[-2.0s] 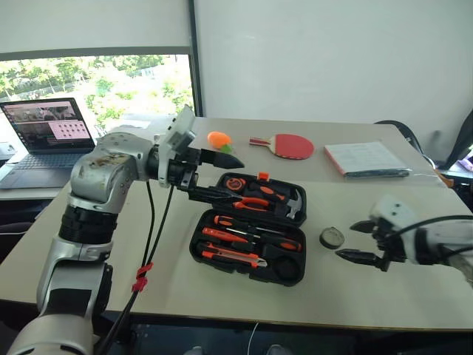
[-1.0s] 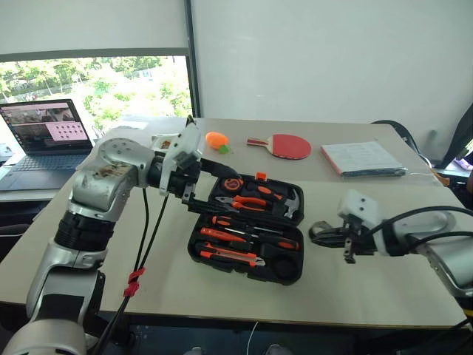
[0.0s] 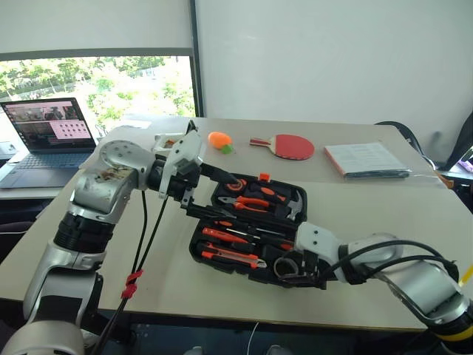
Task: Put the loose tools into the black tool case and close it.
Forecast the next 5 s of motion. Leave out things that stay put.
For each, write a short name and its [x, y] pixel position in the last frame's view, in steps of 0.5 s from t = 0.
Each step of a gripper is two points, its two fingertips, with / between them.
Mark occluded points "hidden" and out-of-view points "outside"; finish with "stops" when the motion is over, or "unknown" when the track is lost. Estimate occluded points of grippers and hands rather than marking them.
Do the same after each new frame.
black tape roll: [286, 268] [286, 268] [286, 268] [292, 270] [296, 271] [296, 271] [301, 291] [300, 293] stops
black tool case: [251, 231] [251, 231] [251, 231] [254, 233] [256, 235] [256, 235] [253, 253] stops
left gripper: [241, 183]/[236, 218] [205, 198]/[206, 217] [194, 221]/[193, 223] [196, 242]/[194, 244] [197, 252]/[195, 255] [202, 234]/[201, 237] [196, 261]/[194, 266] [186, 255]/[184, 259] [187, 234]/[185, 238] [209, 222]/[207, 227] [211, 219]/[209, 223]
right gripper: [283, 257]/[279, 279] [309, 243]/[301, 257] [310, 252]/[310, 254] [311, 258]/[311, 262] [313, 266]/[313, 270] [310, 251]/[310, 256] [314, 268]/[315, 274] [320, 265]/[321, 270] [319, 246]/[317, 249] [302, 225]/[298, 230] [302, 224]/[299, 229]

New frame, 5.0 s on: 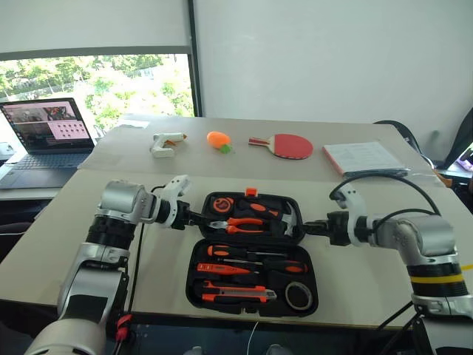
black tape roll: [298, 295] [297, 298] [297, 298] [297, 298] [297, 298] [295, 293] [293, 287] [293, 281] [290, 285] hidden hidden
black tool case: [251, 256] [251, 256] [251, 256] [251, 256] [251, 256] [252, 248] [252, 237] [254, 232] [249, 247] [244, 262] [245, 261]
left gripper: [211, 219]/[209, 223] [208, 218]/[206, 223] [208, 218]/[206, 223] [208, 218]/[206, 223] [208, 218]/[206, 223] [208, 212]/[206, 216] [208, 204]/[206, 209] [206, 202]/[205, 206] [188, 215]/[195, 230] [175, 227]/[187, 251] [193, 222]/[199, 237]
right gripper: [302, 224]/[299, 229] [304, 223]/[302, 226] [296, 226]/[293, 231] [296, 228]/[294, 232] [297, 230]/[295, 234] [303, 226]/[301, 230] [307, 221]/[305, 225] [310, 219]/[309, 224] [313, 235]/[307, 253] [310, 254]/[303, 288] [299, 273]/[294, 294]

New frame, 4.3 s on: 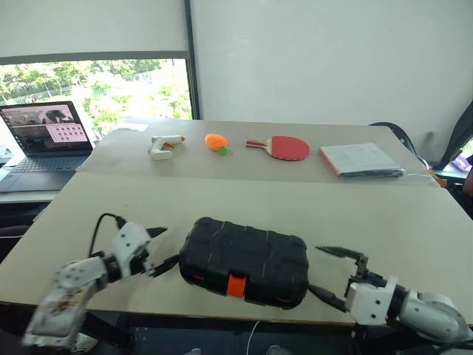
black tool case: [244, 263] [245, 261] [245, 260] [245, 255] [246, 248] stops
left gripper: [168, 229]/[182, 257] [185, 224]/[194, 242] [203, 219]/[206, 228] [217, 221]/[215, 224] [218, 220]/[216, 222] [246, 233]/[243, 235] [253, 238]/[250, 240] [254, 237]/[251, 238] [232, 229]/[232, 238] [211, 221]/[212, 239] [189, 210]/[194, 236]
right gripper: [315, 247]/[306, 285] [304, 265]/[298, 291] [293, 283]/[289, 297] [291, 280]/[290, 284] [301, 270]/[300, 272] [281, 276]/[281, 278] [263, 279]/[262, 282] [258, 277]/[257, 280] [288, 260]/[285, 272] [318, 242]/[312, 264] [344, 229]/[336, 261]

